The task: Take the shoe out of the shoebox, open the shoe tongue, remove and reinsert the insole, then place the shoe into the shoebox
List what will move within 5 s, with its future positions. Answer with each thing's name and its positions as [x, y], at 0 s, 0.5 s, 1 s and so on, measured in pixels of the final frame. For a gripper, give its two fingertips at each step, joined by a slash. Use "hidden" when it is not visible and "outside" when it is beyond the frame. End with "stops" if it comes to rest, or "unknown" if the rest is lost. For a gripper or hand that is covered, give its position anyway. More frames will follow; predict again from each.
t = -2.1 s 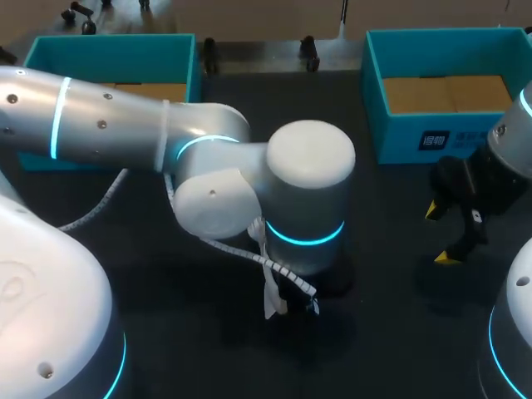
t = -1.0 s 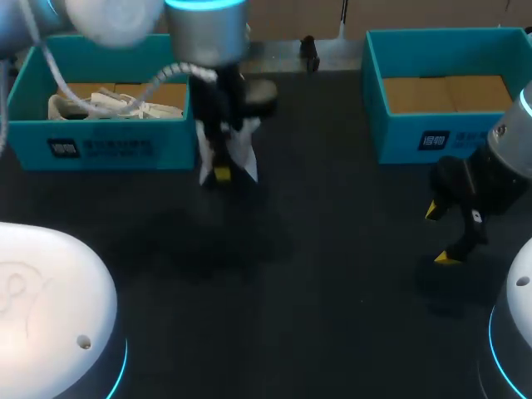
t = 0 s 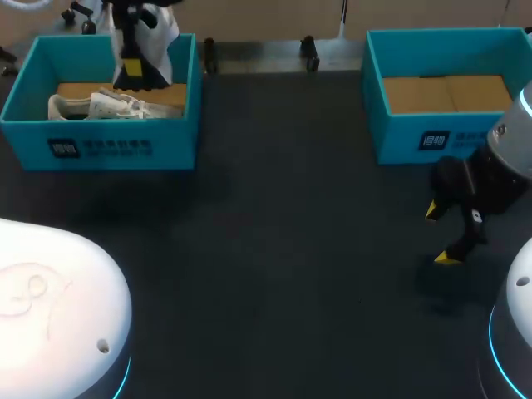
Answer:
white sneaker with beige toe: [144, 41] [143, 36] [126, 23] [98, 3] [100, 3] [103, 2] [107, 3] [106, 12] [106, 16] [107, 31] [108, 47]
robot's left gripper: [135, 68]/[134, 73] [135, 61]/[134, 65] [122, 50]/[121, 53] [82, 12]/[80, 15] [73, 1]/[70, 4] [61, 5]/[56, 8] [55, 10]/[48, 12] [38, 16]/[30, 16] [37, 20]/[29, 20] [33, 36]/[25, 35] [41, 50]/[33, 49]

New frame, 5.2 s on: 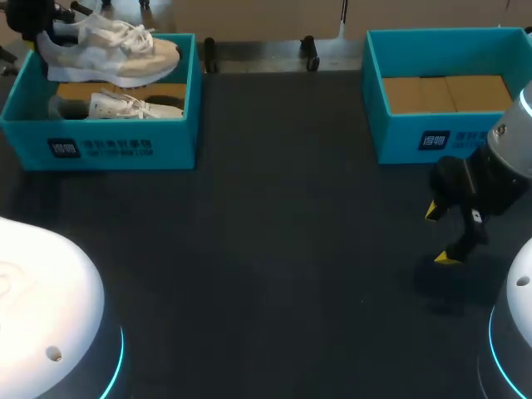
white sneaker with beige toe: [108, 53] [107, 48] [109, 54] [113, 61] [118, 67] [120, 72] [123, 76] [123, 81] stops
robot's left gripper: [44, 50]/[36, 49] [45, 44]/[37, 42] [47, 45]/[39, 44] [52, 57]/[45, 56] [59, 64]/[51, 63] [63, 71]/[56, 70] [68, 76]/[61, 75] [71, 81]/[61, 80] [85, 76]/[54, 74] [79, 57]/[42, 54] [69, 68]/[29, 65]

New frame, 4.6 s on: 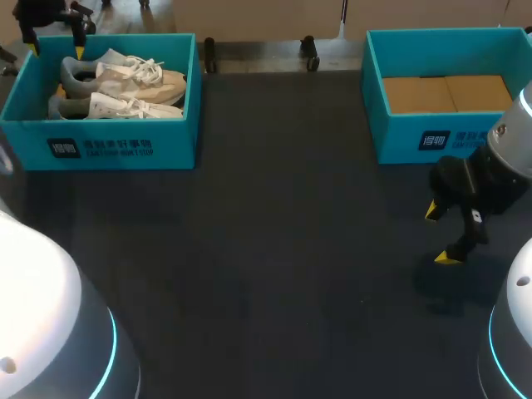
robot's left gripper: [77, 56]/[39, 53] [66, 75]/[26, 72] [61, 102]/[19, 101] [62, 102]/[20, 101] [65, 105]/[23, 104] [71, 110]/[31, 107] [76, 117]/[37, 115] [78, 122]/[41, 121] [73, 124]/[46, 124] [63, 126]/[51, 126] [56, 121]/[50, 121]

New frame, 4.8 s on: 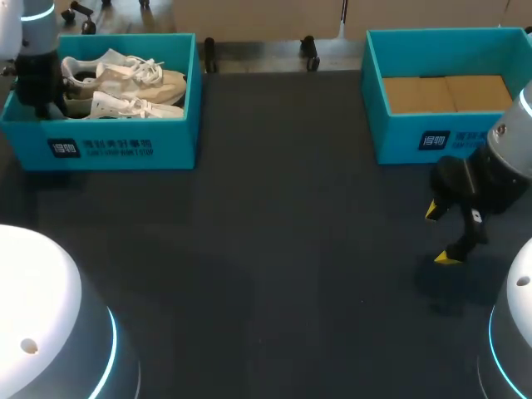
white sneaker with black logo: [116, 116] [105, 93] [94, 70] [89, 66] [106, 99] [117, 133] [157, 179] [198, 223] [209, 230] [214, 229] [233, 250]
robot's left gripper: [59, 126]/[51, 125] [45, 107]/[38, 107] [28, 81]/[21, 81] [14, 67]/[5, 67] [23, 101]/[14, 100] [33, 136]/[23, 136] [68, 172]/[59, 171] [113, 219]/[104, 217] [124, 220]/[114, 219] [124, 220]/[115, 219] [147, 250]/[139, 249]

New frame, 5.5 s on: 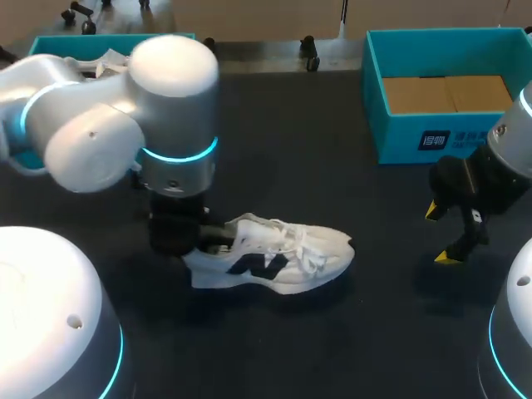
white sneaker with black logo: [269, 256] [289, 271] [299, 279] stops
robot's left gripper: [184, 253]/[176, 253] [211, 263]/[202, 262] [221, 272]/[213, 270] [222, 272]/[213, 270] [246, 270]/[203, 266] [229, 248]/[180, 256] [194, 240]/[148, 265] [186, 241]/[147, 275] [151, 237]/[125, 278] [145, 245]/[130, 285] [148, 249]/[132, 289]

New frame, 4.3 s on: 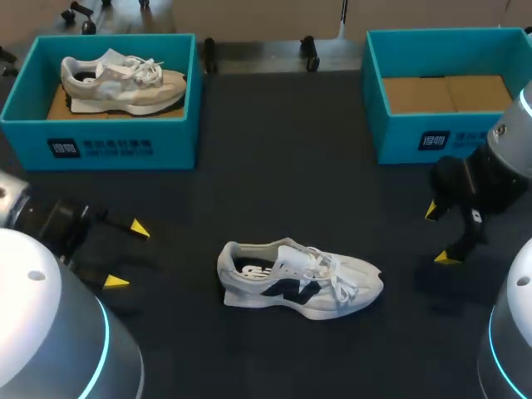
robot's left gripper: [147, 240]/[129, 282] [146, 245]/[131, 285] [153, 249]/[141, 286] [156, 251]/[147, 288] [179, 255]/[171, 291] [208, 259]/[199, 296] [219, 261]/[212, 296] [229, 258]/[224, 293] [238, 257]/[233, 292] [246, 258]/[240, 294] [252, 259]/[246, 295]

